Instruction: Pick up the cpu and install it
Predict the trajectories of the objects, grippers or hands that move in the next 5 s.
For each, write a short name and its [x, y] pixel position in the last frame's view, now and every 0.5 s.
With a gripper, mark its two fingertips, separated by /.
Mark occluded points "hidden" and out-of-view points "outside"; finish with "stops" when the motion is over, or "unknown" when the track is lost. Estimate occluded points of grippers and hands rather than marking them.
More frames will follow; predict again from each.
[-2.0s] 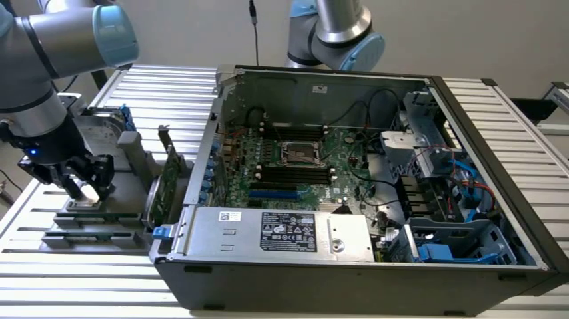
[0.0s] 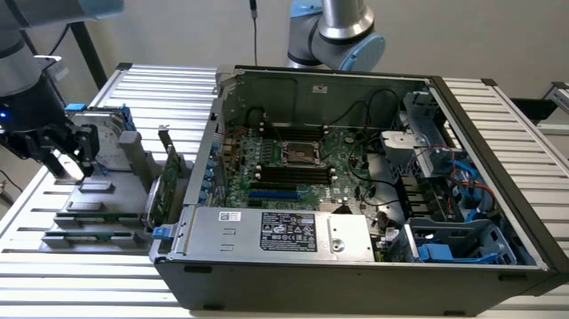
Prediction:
silver square CPU chip: [70, 170] [67, 164] [63, 155] [60, 146] [67, 134] [75, 125] [86, 121] [98, 118] [112, 116] [126, 113] [140, 111]
gripper: [89, 175]/[62, 174] [84, 166]/[56, 165] [82, 156]/[53, 156] [80, 146]/[50, 145] [86, 135]/[55, 134] [95, 125]/[63, 124] [108, 121]/[75, 120] [121, 118]/[88, 117] [135, 114]/[101, 113] [147, 112]/[114, 111] [160, 110]/[127, 109]

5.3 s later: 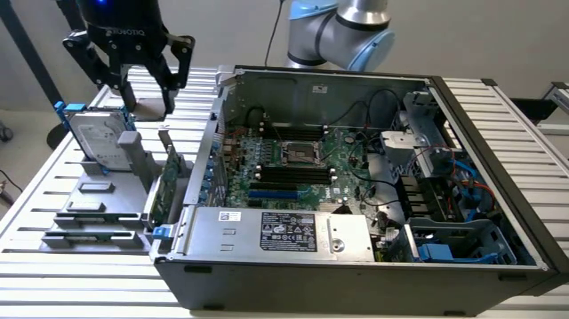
silver square CPU chip: [148, 110] [163, 108] [179, 106] [196, 106] [213, 105] [230, 105] [247, 103] [262, 101] [272, 99] [281, 98] [291, 98]
gripper: [169, 109]/[135, 108] [183, 107]/[149, 106] [198, 105]/[164, 104] [214, 105]/[181, 104] [231, 105]/[198, 104] [247, 104]/[215, 103] [264, 103]/[232, 102] [277, 101]/[246, 100] [285, 99]/[256, 98] [295, 99]/[267, 98] [305, 99]/[278, 98]

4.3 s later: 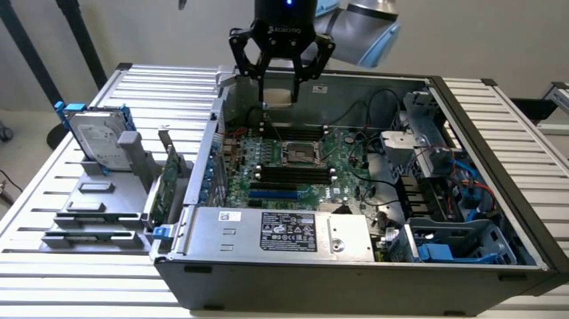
silver square CPU chip: [277, 98] [287, 98] [294, 98] [297, 98] [300, 100] [303, 104] [304, 107] stops
gripper: [291, 99]/[262, 98] [301, 99]/[274, 98] [308, 99]/[282, 98] [310, 99]/[284, 98] [312, 101]/[287, 100] [314, 105]/[290, 104] [316, 109]/[292, 108] stops

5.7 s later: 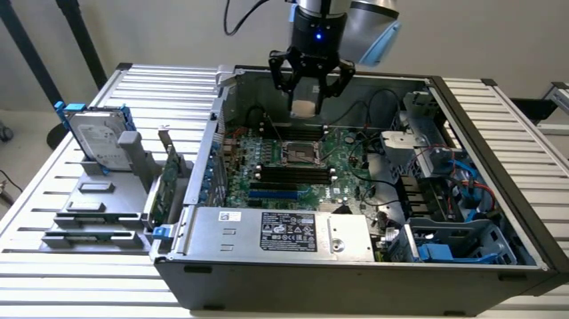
silver square CPU chip: [303, 109] [303, 110] [302, 110] [300, 111] [300, 112] [299, 113] [298, 114] [298, 116] stops
gripper: [316, 112]/[292, 109] [315, 113]/[291, 109] [315, 114]/[291, 109] [314, 115]/[291, 109] [313, 117]/[291, 109] [313, 118]/[292, 109] [312, 120]/[292, 110] [311, 122]/[292, 111] [310, 124]/[292, 113] stops

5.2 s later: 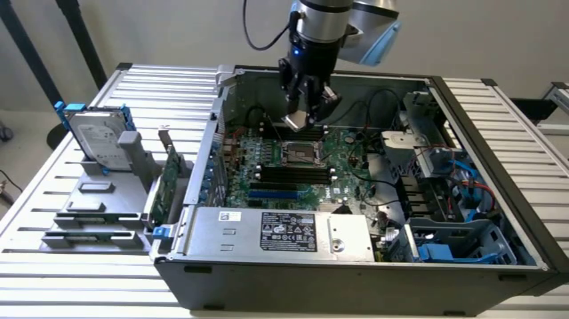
silver square CPU chip: [297, 121] [297, 121] [297, 122] [296, 123] [297, 124] [297, 126] [298, 128] [299, 130] [299, 131] [300, 133] [300, 136]
gripper: [308, 129]/[293, 115] [307, 130]/[294, 116] [306, 131]/[295, 117] [305, 132]/[296, 117] [305, 133]/[298, 118] [304, 136]/[299, 120] [304, 138]/[300, 123] [303, 141]/[301, 126] [303, 143]/[301, 127] stops

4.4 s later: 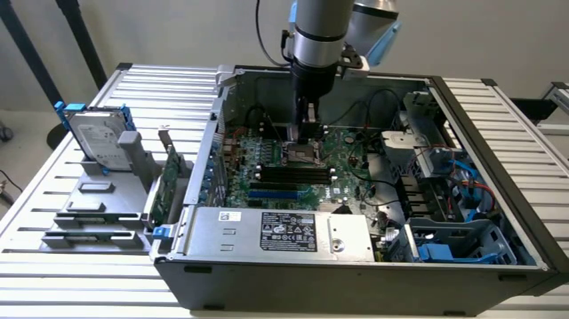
silver square CPU chip: [300, 133] [300, 136] [300, 138] [301, 140] [301, 142] [301, 144] [301, 145] [301, 147] stops
gripper: [303, 144]/[301, 128] [303, 146]/[301, 131] [303, 149]/[301, 134] [303, 151]/[301, 136] [303, 153]/[302, 138] [303, 155]/[302, 139] [303, 157]/[302, 141] stops

